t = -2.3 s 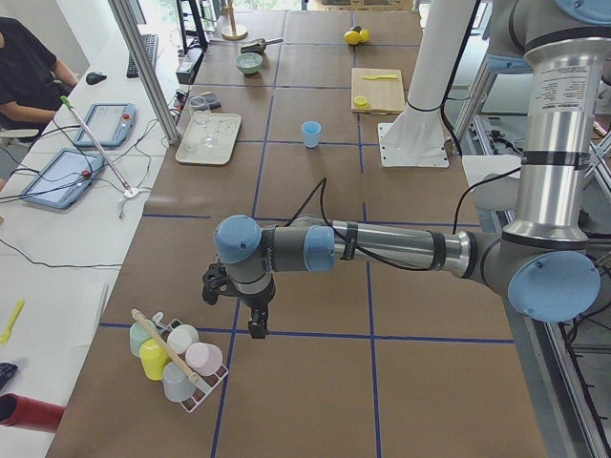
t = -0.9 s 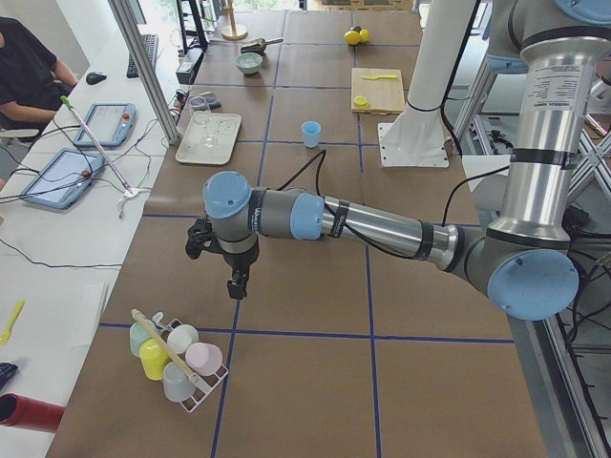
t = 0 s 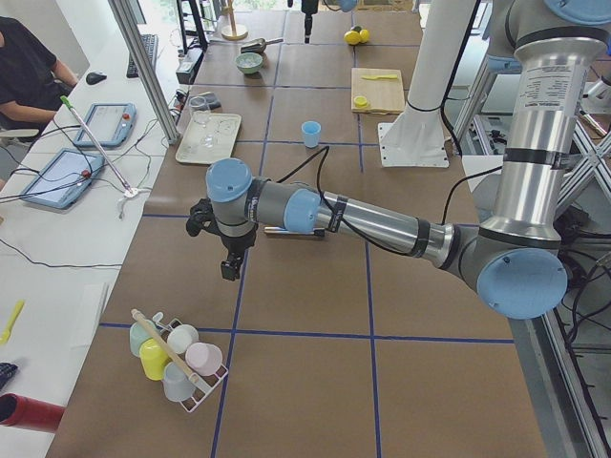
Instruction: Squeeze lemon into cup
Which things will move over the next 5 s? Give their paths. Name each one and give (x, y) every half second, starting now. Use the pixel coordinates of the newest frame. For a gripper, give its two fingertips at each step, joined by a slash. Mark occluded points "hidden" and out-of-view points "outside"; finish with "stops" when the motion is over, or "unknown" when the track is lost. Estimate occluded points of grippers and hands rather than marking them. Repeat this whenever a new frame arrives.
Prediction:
robot's left gripper: (236, 278)/(250, 248) (234, 264)/(249, 237) (240, 257)/(254, 231) (249, 246)/(261, 221) (254, 242)/(265, 218) (255, 240)/(267, 216) (255, 239)/(266, 214) stops
robot's right gripper: (306, 43)/(305, 36) (319, 62)/(320, 55) (335, 83)/(336, 74) (346, 92)/(346, 82) (356, 101)/(356, 91) (359, 107)/(359, 96) (360, 108)/(359, 97) (360, 108)/(359, 97) (360, 107)/(359, 99) (360, 104)/(360, 98) (360, 101)/(360, 98)

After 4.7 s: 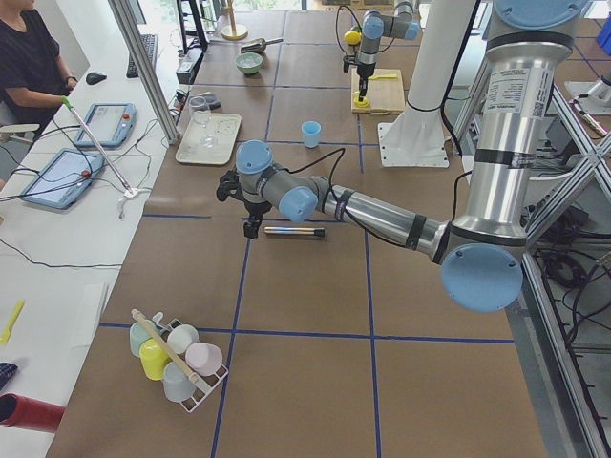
yellow lemon slice: (360, 97) (359, 95) (356, 94) (352, 94) (341, 98) (330, 103) (321, 110) (311, 117) hidden hidden hidden
yellow lemon slice: (361, 101) (360, 102) (358, 111) (355, 119) stops
robot's right gripper: (360, 103)/(360, 98) (360, 99)/(360, 95) (358, 95)/(358, 92) (353, 96)/(353, 93) (343, 97)/(344, 94) (326, 105)/(327, 102) (310, 114)/(311, 111) (306, 121)/(308, 117) (307, 123)/(309, 118) stops

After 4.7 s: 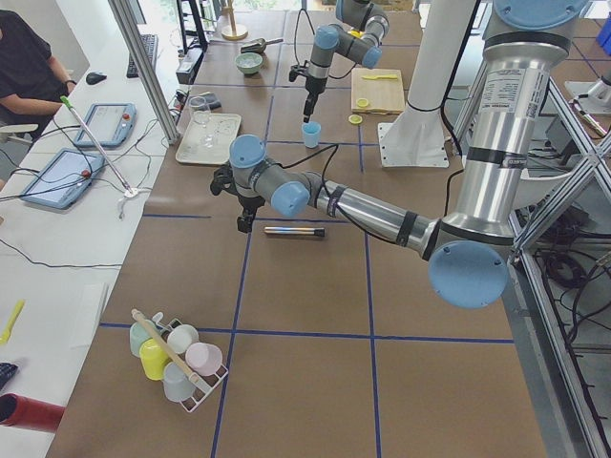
metal muddler with black tip: (294, 231) (294, 231) (294, 231) (294, 231) (294, 231) (294, 231) (294, 231) (287, 223) (276, 211) (267, 196) (262, 157)
robot's left gripper: (248, 230)/(260, 206) (245, 226)/(256, 202) (254, 221)/(261, 199) (268, 225)/(272, 204) (279, 234)/(282, 214) (281, 240)/(285, 220) (281, 242)/(285, 224) (283, 239)/(284, 229) (277, 227)/(278, 221) (249, 197)/(252, 191) (239, 158)/(243, 154)
robot's right gripper: (306, 124)/(310, 115) (305, 116)/(310, 105) (291, 83)/(293, 71) (279, 49)/(278, 37) (279, 28)/(277, 18) (283, 27)/(281, 17) (285, 27)/(284, 17) (284, 27)/(284, 17) (284, 24)/(284, 15) (289, 21)/(289, 12) (294, 20)/(294, 11)

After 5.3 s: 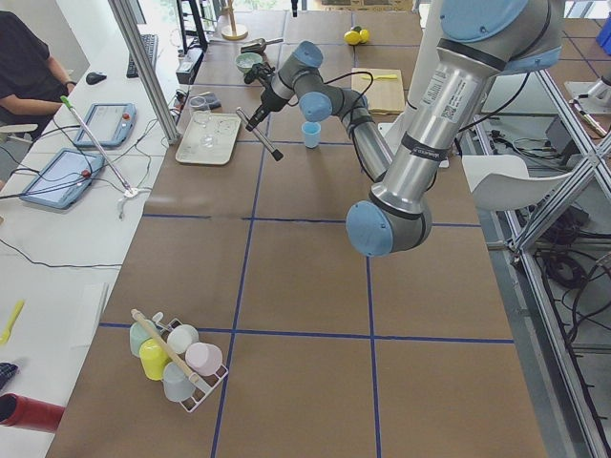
metal muddler with black tip: (260, 135) (267, 118) (274, 102) (281, 88) (287, 92) (292, 96) (296, 99) (301, 103) (304, 107) stops
robot's left gripper: (246, 135)/(249, 131) (258, 104)/(262, 99) (266, 87)/(268, 81) (271, 85)/(274, 79) (277, 91)/(279, 85) (285, 91)/(287, 86) (287, 94)/(290, 89) (293, 99)/(296, 94) (298, 102)/(301, 97) (298, 107)/(301, 103) (299, 113)/(301, 109)
robot's right gripper: (295, 19)/(295, 10) (298, 12)/(298, 3) (305, 7)/outside (309, 1)/outside stops

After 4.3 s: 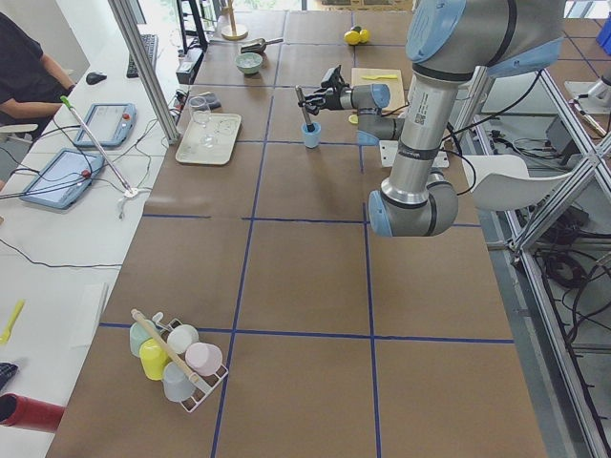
metal muddler with black tip: (305, 110) (306, 111) (307, 112) (307, 110) (300, 92) (295, 87) (291, 102) (294, 120) (300, 140) (301, 171) (296, 218)
robot's left gripper: (298, 104)/(301, 100) (298, 111)/(301, 107) (299, 114)/(302, 109) (300, 102)/(303, 97) (298, 80)/(302, 76) (284, 81)/(288, 77) (281, 96)/(286, 92) (287, 113)/(292, 109) (288, 135)/(293, 130) (286, 171)/(289, 165) (284, 219)/(287, 213)

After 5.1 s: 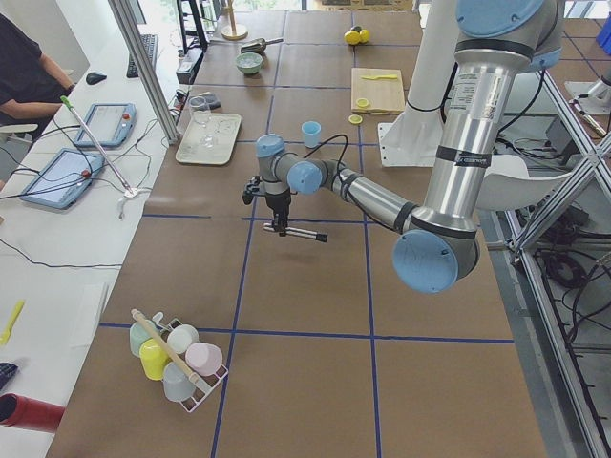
metal muddler with black tip: (295, 232) (295, 241) (296, 251) (296, 260) (296, 266) (296, 271) (296, 274) (296, 274) (296, 274) (296, 274) hidden
robot's left gripper: (283, 230)/(285, 225) (282, 255)/(283, 249) (282, 258)/(283, 252) (284, 266)/(285, 260) (284, 273)/(286, 267) (283, 277)/(285, 268) (276, 280)/(280, 260) (244, 262)/(249, 240) (218, 264)/(229, 238) (225, 306)/(241, 277) (247, 340)/(260, 308)

